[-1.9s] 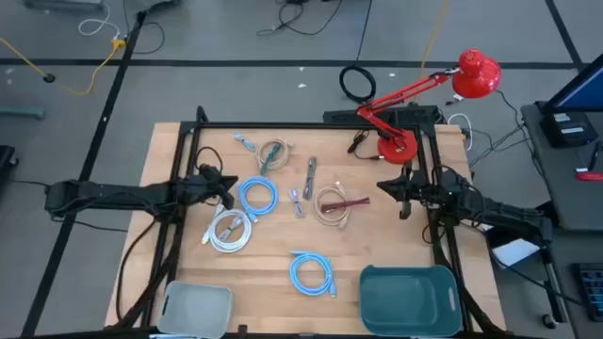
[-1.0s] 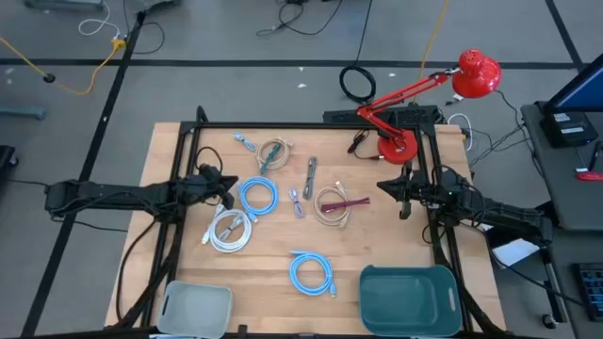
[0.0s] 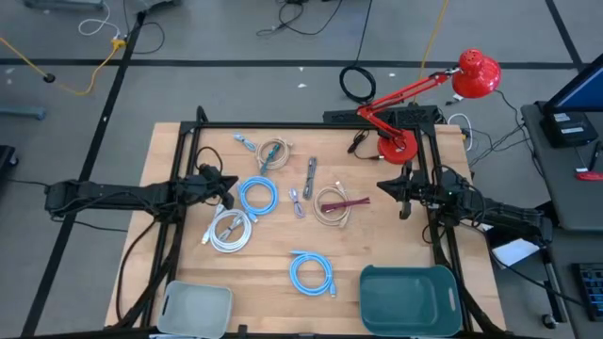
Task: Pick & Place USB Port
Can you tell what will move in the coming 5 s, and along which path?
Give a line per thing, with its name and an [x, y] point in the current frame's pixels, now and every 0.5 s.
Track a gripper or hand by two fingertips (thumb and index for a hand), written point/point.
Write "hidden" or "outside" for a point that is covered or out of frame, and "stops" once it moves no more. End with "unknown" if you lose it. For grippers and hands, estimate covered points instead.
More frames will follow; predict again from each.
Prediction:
robot's left gripper: [239, 178]/[240, 179] [239, 177]/[240, 178] [239, 177]/[240, 178] [231, 147]/[231, 147] [231, 136]/[231, 137] [253, 142]/[254, 143] [262, 153]/[263, 154] [257, 151]/[265, 157] [244, 145]/[252, 150] [244, 124]/[245, 133] [226, 131]/[233, 137]
robot's right gripper: [376, 187]/[376, 187] [383, 175]/[383, 175] [392, 158]/[392, 158] [407, 142]/[407, 142] [417, 137]/[417, 137] [425, 138]/[425, 137] [377, 152]/[373, 145] [352, 167]/[347, 158] [356, 172]/[349, 163] [357, 181]/[349, 172] [358, 186]/[350, 175]

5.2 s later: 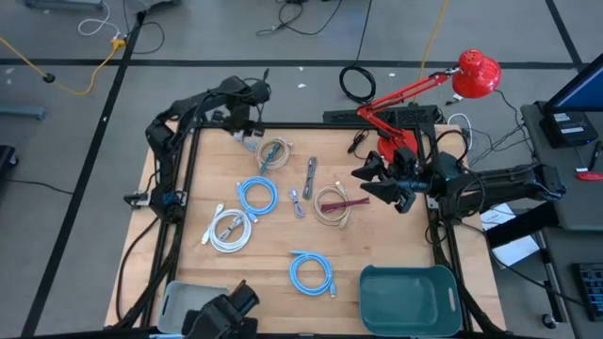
human hand: outside outside [252, 332]/[258, 330] [252, 336]/[257, 333] outside outside outside [261, 313]/[271, 309] [278, 331]/[287, 325] [201, 332]/[220, 329] [186, 318]/[180, 308]
robot's left gripper: [233, 138]/[242, 140] [246, 137]/[252, 134] [242, 145]/[249, 142] [242, 145]/[252, 141] [246, 137]/[256, 135] [270, 129]/[280, 133] [237, 118]/[242, 129] [247, 124]/[256, 120] [283, 113]/[288, 110] [230, 119]/[230, 119] [220, 111]/[220, 111]
robot's right gripper: [361, 184]/[353, 174] [375, 195]/[362, 186] [383, 208]/[367, 200] [386, 211]/[369, 202] [389, 207]/[373, 197] [377, 204]/[364, 195] [375, 205]/[362, 197] [375, 205]/[362, 196] [376, 205]/[362, 198] [375, 204]/[362, 197] [366, 189]/[356, 182]

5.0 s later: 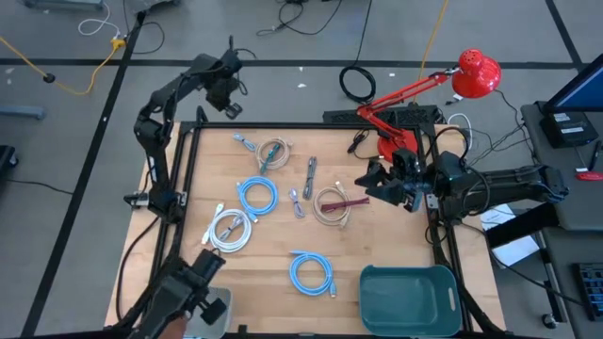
human hand: [186, 318]/[180, 308] [196, 328]/[198, 313] [211, 327]/[232, 322] [217, 326]/[245, 321] [218, 328]/[247, 322] [217, 328]/[245, 324] [216, 327]/[243, 326] [216, 327]/[241, 327] [215, 327]/[239, 329] [209, 328]/[232, 330] outside
robot's left gripper: [220, 111]/[220, 111] [229, 118]/[234, 125] [237, 135]/[249, 136] [237, 138]/[245, 135] [241, 142]/[252, 139] [240, 147]/[251, 144] [246, 146]/[249, 145] [246, 145]/[248, 145] [250, 142]/[250, 142] [254, 140]/[254, 140] [253, 122]/[253, 122]
robot's right gripper: [366, 189]/[356, 182] [363, 186]/[354, 178] [364, 187]/[355, 178] [372, 202]/[360, 195] [383, 205]/[369, 196] [388, 202]/[373, 193] [402, 197]/[385, 187] stops

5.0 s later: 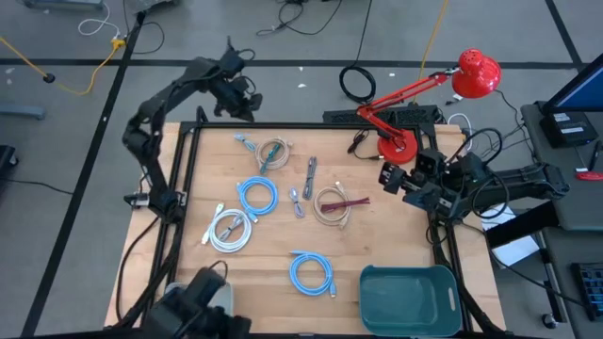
human hand: outside outside [275, 335]/[285, 330] [280, 332]/[299, 323] [235, 316]/[259, 313] [189, 310]/[195, 302] [181, 323]/[169, 301] [186, 321]/[198, 316] outside outside outside
robot's left gripper: [253, 122]/[253, 122] [229, 109]/[229, 109] [278, 123]/[279, 121] [316, 102]/[318, 100] [293, 95]/[295, 94] [240, 90]/[242, 92] [218, 109]/[219, 112] [233, 123]/[233, 123] [233, 133]/[233, 133] [242, 144]/[243, 144] [247, 143]/[247, 143]
robot's right gripper: [403, 197]/[385, 189] [382, 204]/[368, 196] [385, 211]/[371, 205] [387, 212]/[372, 206] [382, 203]/[368, 196] [370, 180]/[361, 172] [367, 177]/[360, 168] [367, 177]/[359, 168] [367, 178]/[359, 169] [368, 183]/[360, 174] [368, 183]/[360, 174]

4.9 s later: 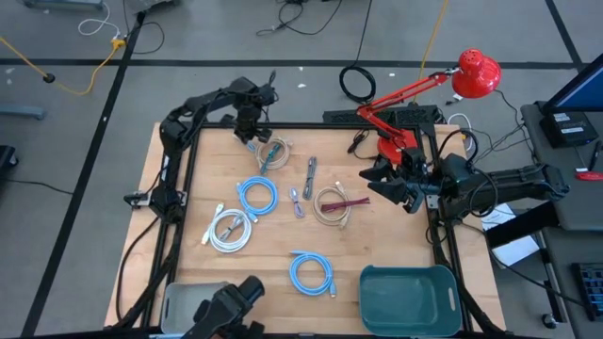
beige coiled cable: [273, 153] [273, 153] [273, 153] [274, 156] [283, 155] [301, 149] [317, 175] [332, 217] [309, 221] hidden hidden
small teal USB cable: [269, 158] [269, 158] [269, 158] [270, 160] [277, 161] [288, 157] [293, 156] stops
robot's left gripper: [244, 146]/[244, 146] [271, 144]/[272, 145] [277, 154]/[286, 162] [280, 164]/[285, 168] [296, 157]/[297, 158] [328, 134]/[329, 135] [304, 210]/[305, 211] [345, 232]/[346, 233] [327, 217]/[328, 219] [303, 241]/[304, 243] [279, 252]/[279, 255]
robot's right gripper: [368, 183]/[360, 174] [368, 183]/[360, 173] [369, 180]/[361, 171] [371, 185]/[362, 176] [370, 182]/[361, 173] [370, 182]/[361, 173] [375, 180]/[365, 173] [383, 228]/[371, 222] [355, 214]/[351, 206] [339, 204]/[338, 199] [322, 217]/[323, 221]

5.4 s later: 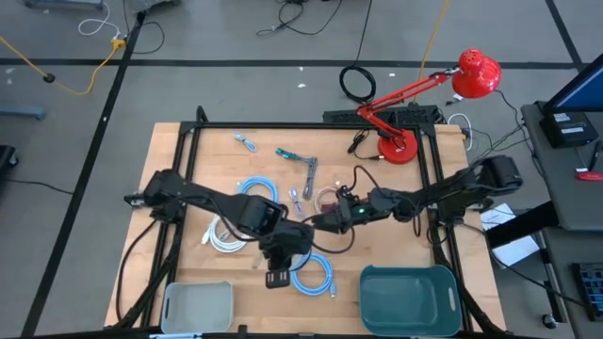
beige coiled cable: [280, 242] [291, 237] [299, 240] [299, 237] [302, 238] [307, 242] [312, 246] [342, 258] [371, 270] [396, 285] [406, 298]
robot's left gripper: [287, 267]/[287, 269] [302, 256]/[302, 258] [303, 261]/[303, 263] [302, 252]/[302, 254] [304, 259]/[303, 261] [306, 255]/[306, 257] [330, 240]/[329, 249] [317, 233]/[318, 241] [330, 250]/[332, 258] [332, 239]/[334, 246] [328, 244]/[331, 251]
robot's right gripper: [312, 221]/[313, 227] [311, 217]/[312, 224] [311, 216]/[311, 223] [309, 219]/[310, 226] [309, 220]/[310, 224] [310, 224]/[310, 224] [318, 231]/[318, 232] [379, 258]/[379, 257] [404, 270]/[404, 268] [407, 272]/[406, 271] [419, 288]/[418, 286]

